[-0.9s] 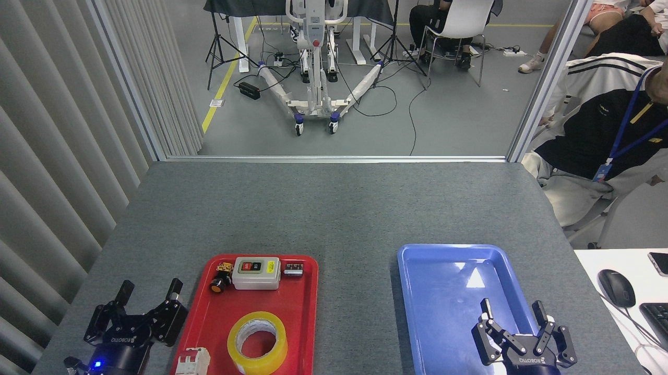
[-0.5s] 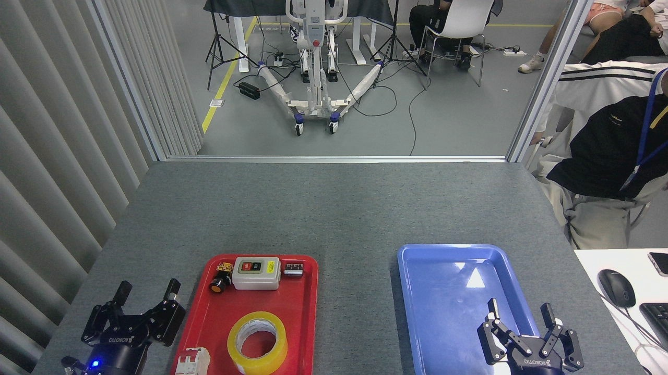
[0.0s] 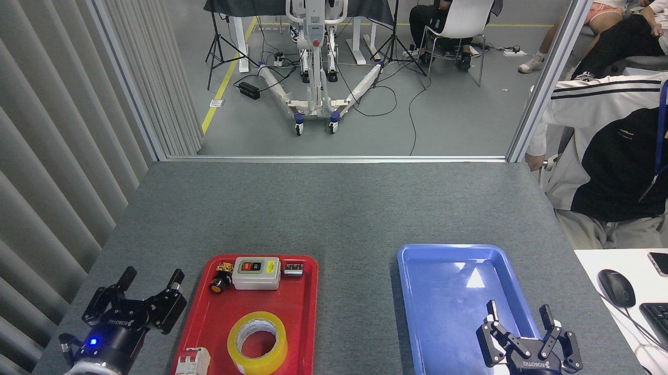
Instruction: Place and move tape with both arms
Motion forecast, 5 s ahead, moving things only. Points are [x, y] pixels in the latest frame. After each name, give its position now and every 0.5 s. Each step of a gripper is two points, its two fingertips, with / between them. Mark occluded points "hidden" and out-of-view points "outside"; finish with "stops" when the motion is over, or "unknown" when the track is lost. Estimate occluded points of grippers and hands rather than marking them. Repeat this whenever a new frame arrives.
yellow tape roll: [257, 343] [257, 343] [257, 343] [257, 343] [265, 345] [295, 319] [346, 300] [379, 307] [388, 318] [398, 323] [417, 313]
robot's left gripper: [137, 266]/[180, 269] [215, 264]/[248, 287] [226, 298]/[257, 319] [233, 316]/[259, 330] [249, 328]/[249, 328] [268, 318]/[268, 318] [330, 274]/[330, 274] [364, 289]/[364, 289] [368, 295]/[368, 295] [350, 292]/[360, 312] [269, 272]/[281, 281]
robot's right gripper: [541, 304]/[492, 301] [538, 308]/[490, 305] [534, 309]/[486, 307] [528, 311]/[479, 311] [524, 311]/[476, 311] [522, 309]/[474, 311] [477, 306]/[435, 324] [440, 323]/[407, 363] [395, 336]/[379, 360] [385, 347]/[385, 347] [398, 343]/[398, 343]

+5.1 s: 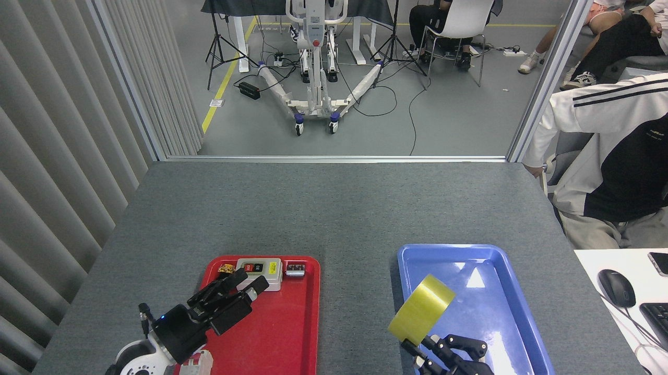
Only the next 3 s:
yellow tape roll: [422, 310] [467, 299] [480, 324] [475, 320] stops
robot's left gripper: [247, 272]/[266, 280] [194, 282]/[235, 285] [197, 276]/[241, 283] [200, 271]/[244, 278] [201, 273]/[245, 280] [181, 283]/[228, 287] [150, 284]/[199, 282]
robot's right gripper: [408, 333]/[408, 333] [454, 313]/[454, 313] [486, 327]/[445, 340] [494, 304]/[450, 307] [525, 278]/[476, 273] [523, 283]/[474, 279] [517, 287]/[468, 285]

